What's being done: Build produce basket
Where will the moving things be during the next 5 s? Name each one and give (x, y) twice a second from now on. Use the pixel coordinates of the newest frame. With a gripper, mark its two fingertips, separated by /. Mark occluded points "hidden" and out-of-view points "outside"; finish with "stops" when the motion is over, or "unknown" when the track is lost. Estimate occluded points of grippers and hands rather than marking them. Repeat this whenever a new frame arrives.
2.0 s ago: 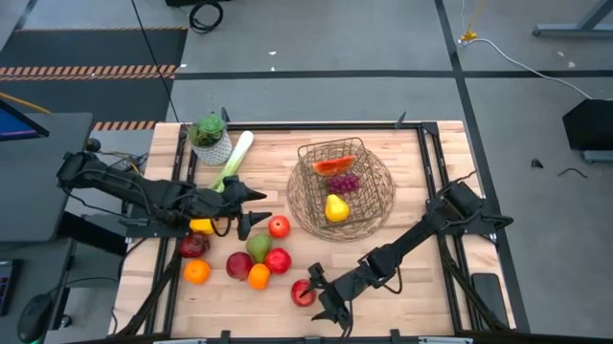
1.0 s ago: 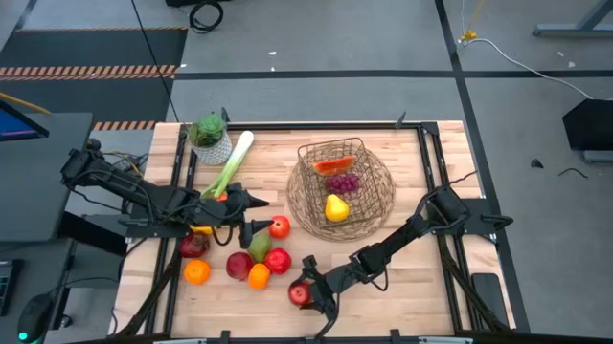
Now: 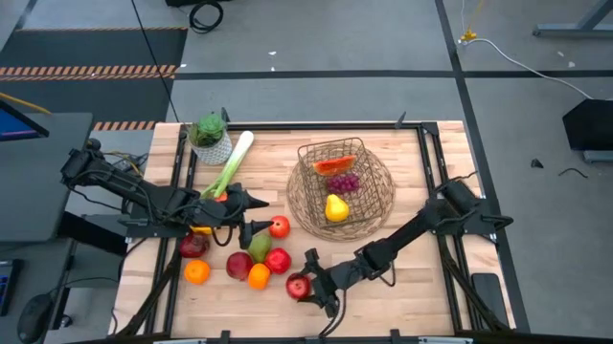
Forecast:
red apple: (298, 286) (320, 228) (343, 185) (346, 182) (346, 195) (352, 207) stops
robot's right gripper: (297, 299)/(291, 280) (314, 236)/(316, 214) (336, 190)/(343, 170) (337, 190)/(344, 171) (337, 191)/(347, 165) (325, 213)/(332, 188) (299, 260)/(299, 235) (288, 278)/(284, 252) (281, 281)/(277, 255) (274, 276)/(272, 251) (276, 273)/(274, 248)

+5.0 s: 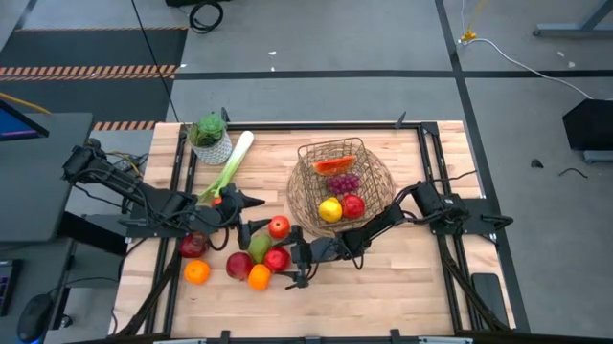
bright red apple: (277, 259) (278, 260) (281, 261) (310, 225) (331, 198) (339, 183) (326, 186) stops
robot's left gripper: (266, 202)/(272, 219) (266, 202)/(272, 219) (266, 201)/(272, 218) (267, 211)/(269, 233) (266, 215)/(267, 238) stops
robot's right gripper: (276, 273)/(274, 248) (275, 272)/(274, 250) (278, 273)/(277, 249) (306, 224)/(312, 201) (329, 187)/(342, 166) (334, 196)/(344, 173) (333, 197)/(343, 172) (303, 240)/(304, 211) (285, 251)/(287, 223) (274, 232)/(282, 207) (274, 249)/(278, 222)

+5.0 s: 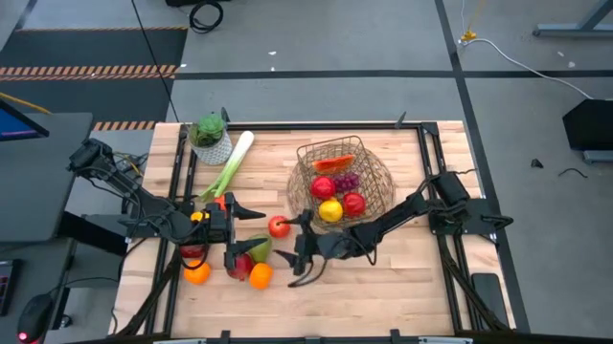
orange: (261, 275) (261, 275) (261, 275) (261, 275) (261, 275) (262, 273) (266, 268) (288, 240) (322, 198) (349, 164) (348, 163)
robot's left gripper: (267, 216)/(268, 238) (267, 216)/(268, 238) (267, 216)/(268, 238) (267, 216)/(268, 238) (265, 223)/(265, 245) (265, 223)/(265, 245) (265, 223)/(265, 245) (267, 220)/(268, 242) (276, 208)/(281, 227) (276, 209)/(280, 229) (277, 217)/(280, 236)
robot's right gripper: (274, 249)/(278, 222) (281, 288)/(277, 259) (282, 293)/(277, 264) (273, 298)/(268, 268) (256, 303)/(251, 275) (261, 286)/(259, 260) (261, 287)/(259, 264) (287, 243)/(288, 220) (327, 196)/(334, 172) (347, 183)/(356, 159) (353, 189)/(362, 165)

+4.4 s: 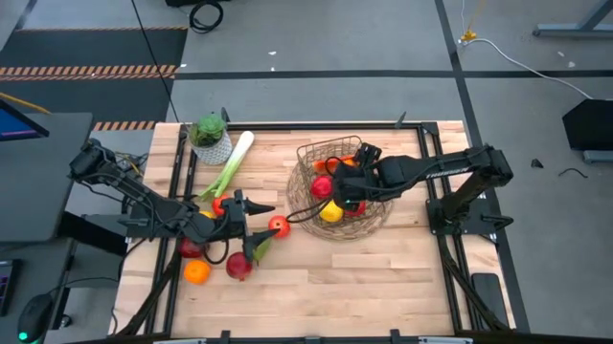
dark red pomegranate: (239, 266) (239, 266) (239, 266) (239, 266) hidden hidden hidden hidden hidden (221, 269) (221, 269)
robot's left gripper: (276, 209)/(280, 229) (277, 213)/(280, 232) (260, 251)/(260, 269) (244, 250)/(245, 268) (246, 253)/(248, 271) (246, 261)/(249, 278) (252, 262)/(256, 279) (269, 256)/(270, 279) (255, 265)/(254, 292) (235, 261)/(237, 287) (228, 266)/(229, 292)
robot's right gripper: (343, 183)/(352, 160) (352, 188)/(359, 164) (350, 206)/(358, 180) (358, 241)/(362, 211) (362, 251)/(365, 221) (362, 251)/(365, 221) (363, 253)/(366, 223) (364, 252)/(367, 222) (368, 251)/(374, 224) (366, 275)/(368, 246) (367, 278)/(369, 248)

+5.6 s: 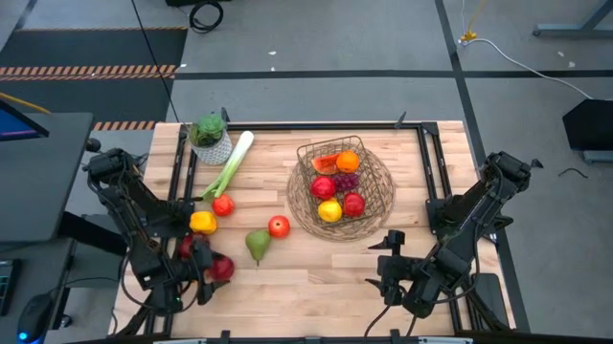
dark red pomegranate: (221, 269) (216, 273) (216, 275) (242, 244) (284, 208) (310, 193) (318, 190) (320, 174) (322, 174) (330, 194) (342, 191)
robot's left gripper: (225, 258)/(230, 281) (223, 260)/(231, 282) (225, 261)/(233, 282) (248, 233)/(258, 256) (298, 190)/(305, 217) (326, 177)/(327, 204) (333, 177)/(332, 206) (338, 154)/(336, 179) (338, 164)/(329, 188) (342, 166)/(335, 192) (329, 156)/(324, 182)
robot's right gripper: (367, 278)/(369, 249) (367, 279)/(369, 249) (367, 279)/(369, 249) (365, 283)/(367, 252) (361, 282)/(364, 252) (351, 261)/(360, 232) (346, 220)/(361, 195) (349, 201)/(364, 178) (353, 189)/(369, 168) (351, 189)/(367, 168) (340, 203)/(354, 179)

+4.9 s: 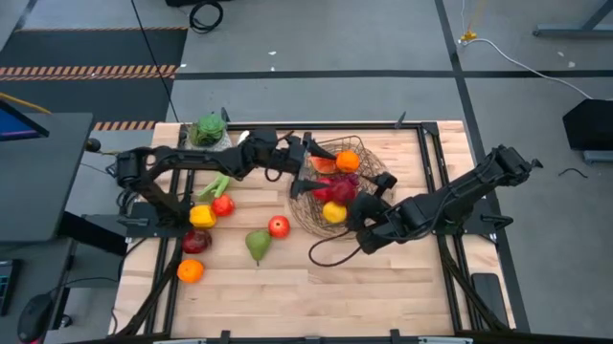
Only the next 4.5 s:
green pear: (258, 245) (258, 245) (258, 245) (258, 245) (255, 247) (253, 250) (251, 253) (271, 258) (286, 257) (286, 257)
robot's left gripper: (335, 158)/(330, 184) (314, 170)/(312, 195) (288, 181)/(295, 207) (270, 204)/(279, 226) (274, 212)/(282, 234) (276, 209)/(284, 230) (280, 209)/(289, 229) (287, 210)/(293, 227) (283, 215)/(288, 230) (287, 216)/(290, 227)
robot's right gripper: (344, 197)/(360, 175) (319, 232)/(324, 204) (319, 235)/(322, 207) (319, 240)/(323, 211) (320, 246)/(324, 217) stops

